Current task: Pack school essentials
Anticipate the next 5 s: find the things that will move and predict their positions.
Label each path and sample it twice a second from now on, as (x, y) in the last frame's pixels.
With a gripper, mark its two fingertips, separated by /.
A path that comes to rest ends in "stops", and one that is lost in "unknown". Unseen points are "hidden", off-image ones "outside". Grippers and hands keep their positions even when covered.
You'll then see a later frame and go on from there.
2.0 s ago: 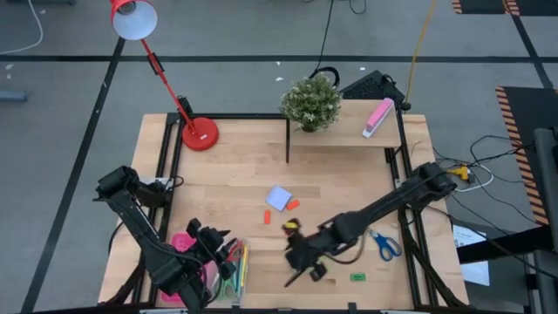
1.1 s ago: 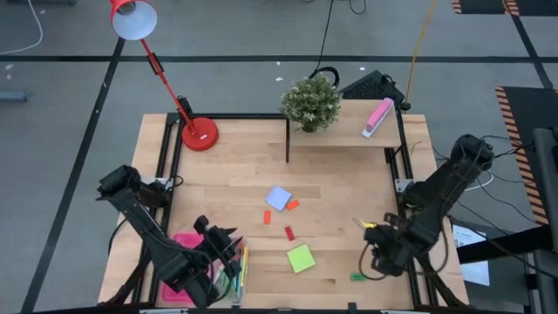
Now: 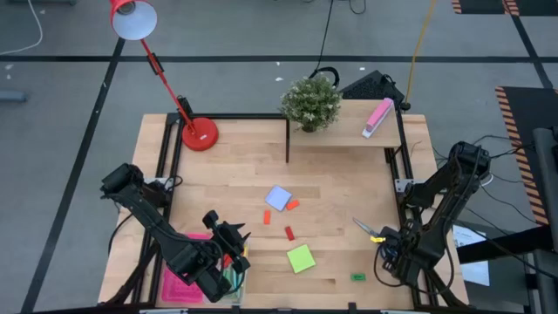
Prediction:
blue-handled scissors: (380, 242) (379, 242) (377, 242) (377, 240) (376, 235) (376, 233) (376, 233) (375, 234) (371, 235) (352, 239) (334, 242)
robot's left gripper: (245, 223)/(251, 231) (246, 222)/(251, 230) (247, 223)/(252, 231) (248, 224)/(253, 233) (250, 226)/(255, 234) (250, 226)/(255, 234) (250, 226)/(255, 234) (251, 226)/(255, 234) (251, 226)/(256, 234) (268, 237)/(271, 247) (273, 231)/(276, 242)
robot's right gripper: (391, 255)/(399, 240) (388, 255)/(396, 243) (388, 247)/(394, 240) (388, 247)/(395, 240) (387, 246)/(397, 237) (389, 247)/(398, 238) (389, 245)/(395, 238) (388, 243)/(391, 241) (383, 243)/(386, 240) (366, 250)/(368, 247) (339, 250)/(339, 245)

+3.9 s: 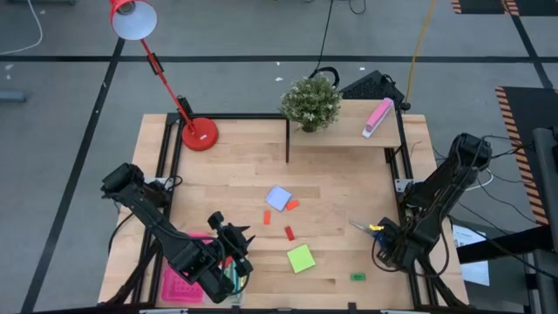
blue-handled scissors: (375, 235) (356, 238) (338, 241) (322, 245) (320, 251) (320, 252) (320, 251) (316, 256) (311, 263) hidden hidden
robot's left gripper: (251, 226)/(255, 234) (264, 235)/(268, 245) (272, 232)/(276, 242) (281, 222)/(288, 239) (318, 230)/(318, 249) (314, 240)/(311, 252) (318, 251)/(314, 263) (319, 259)/(319, 260) (313, 260)/(313, 261) (284, 252)/(284, 252) (253, 255)/(253, 255)
robot's right gripper: (386, 244)/(388, 241) (370, 250)/(372, 246) (343, 251)/(343, 247) (326, 250)/(325, 246) (326, 253)/(323, 248) (326, 253)/(323, 248) (326, 253)/(323, 248) (326, 253)/(323, 249) (324, 246)/(317, 229) (331, 235)/(326, 215) (331, 235)/(326, 215)

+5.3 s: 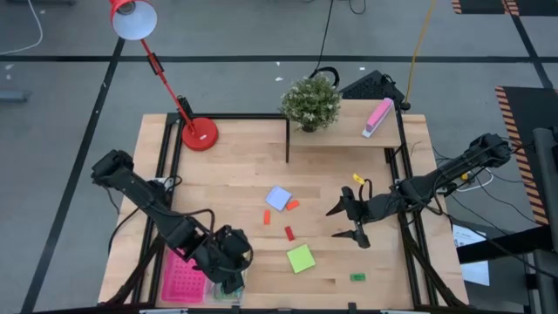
robot's left gripper: (249, 263)/(249, 264) (248, 265)/(249, 266) (240, 255)/(243, 262) (258, 245)/(261, 256) (254, 247)/(255, 251) (243, 248)/(243, 249) (245, 252)/(245, 252) (244, 251)/(244, 252) (266, 240)/(267, 241) (274, 231)/(274, 233) (276, 229)/(277, 230)
robot's right gripper: (332, 235)/(326, 216) (331, 236)/(326, 216) (331, 236)/(326, 216) (327, 238)/(322, 218) (325, 236)/(320, 216) (325, 235)/(320, 216) (325, 236)/(320, 216) (325, 236)/(320, 216) (325, 236)/(324, 217) (314, 221)/(313, 203) (297, 212)/(295, 195)

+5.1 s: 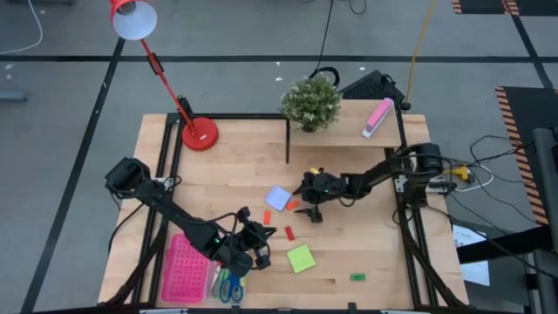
orange eraser: (292, 205) (292, 205) (293, 208) (296, 208) (299, 216) (299, 222) (297, 229) (293, 237) (290, 242) hidden hidden
robot's left gripper: (276, 229)/(277, 230) (276, 232)/(276, 233) (276, 234)/(276, 236) (276, 237)/(276, 238) (282, 227)/(284, 235) (294, 219)/(292, 229) (298, 224)/(297, 229) (297, 227)/(297, 228) (269, 257)/(268, 260) (223, 287)/(222, 290) (226, 293)/(225, 294)
robot's right gripper: (293, 211)/(291, 194) (294, 211)/(293, 198) (295, 211)/(294, 205) (296, 210)/(296, 206) (299, 218)/(298, 213) (301, 226)/(300, 222) (299, 226)/(298, 222) (300, 228)/(297, 220) (314, 228)/(308, 212) (315, 227)/(310, 212) (319, 236)/(313, 221)

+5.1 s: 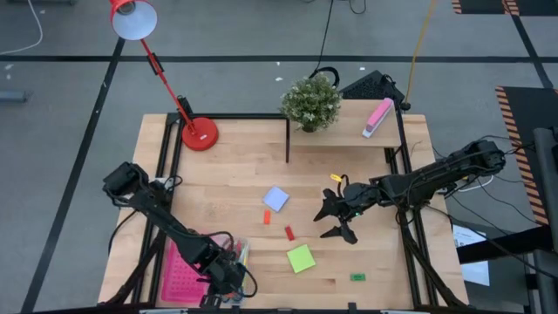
red eraser: (289, 233) (289, 233) (289, 233) (289, 233) (289, 233) (289, 233) (288, 233) (286, 235) (285, 239) (284, 244) (284, 246)
robot's left gripper: (227, 292)/(226, 294) (236, 281)/(235, 286) (244, 267)/(242, 278) (256, 244)/(257, 255) (263, 220)/(267, 228) (266, 211)/(271, 218) (268, 211)/(272, 218) (268, 218)/(272, 226) (268, 236)/(270, 245) (274, 242)/(275, 253) (281, 240)/(282, 256)
robot's right gripper: (319, 236)/(313, 221) (319, 236)/(313, 221) (319, 236)/(314, 221) (314, 231)/(312, 214) (295, 234)/(299, 219) (287, 240)/(292, 225) (288, 236)/(292, 226) (287, 235)/(289, 231) (286, 242)/(286, 237) (287, 248)/(287, 243) (286, 250)/(285, 245)

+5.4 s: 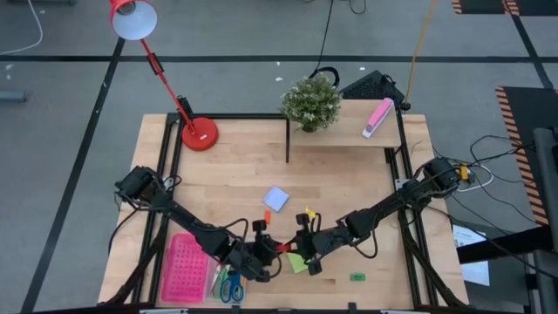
red eraser: (283, 248) (280, 256) (249, 266) (234, 268) (235, 269) (239, 267) (239, 267) (239, 267) (239, 267) hidden hidden
green eraser: (357, 277) (357, 277) (357, 277) (357, 277) (357, 277) hidden (357, 277) (357, 276) (355, 274) (347, 270) (338, 265)
robot's left gripper: (282, 245)/(283, 252) (279, 253)/(279, 258) (247, 266)/(248, 271) (231, 268)/(232, 273) (234, 265)/(238, 275) (245, 250)/(250, 261) (256, 242)/(261, 254) (263, 241)/(268, 253) (267, 243)/(270, 255) (279, 245)/(282, 259) (302, 255)/(300, 269)
robot's right gripper: (285, 250)/(284, 245) (291, 252)/(288, 238) (311, 250)/(308, 233) (313, 246)/(309, 231) (320, 253)/(317, 237) (349, 281)/(345, 265) (361, 287)/(357, 271) (361, 287)/(357, 272) (358, 280)/(357, 275) (355, 279)/(354, 274) (338, 269)/(337, 264)

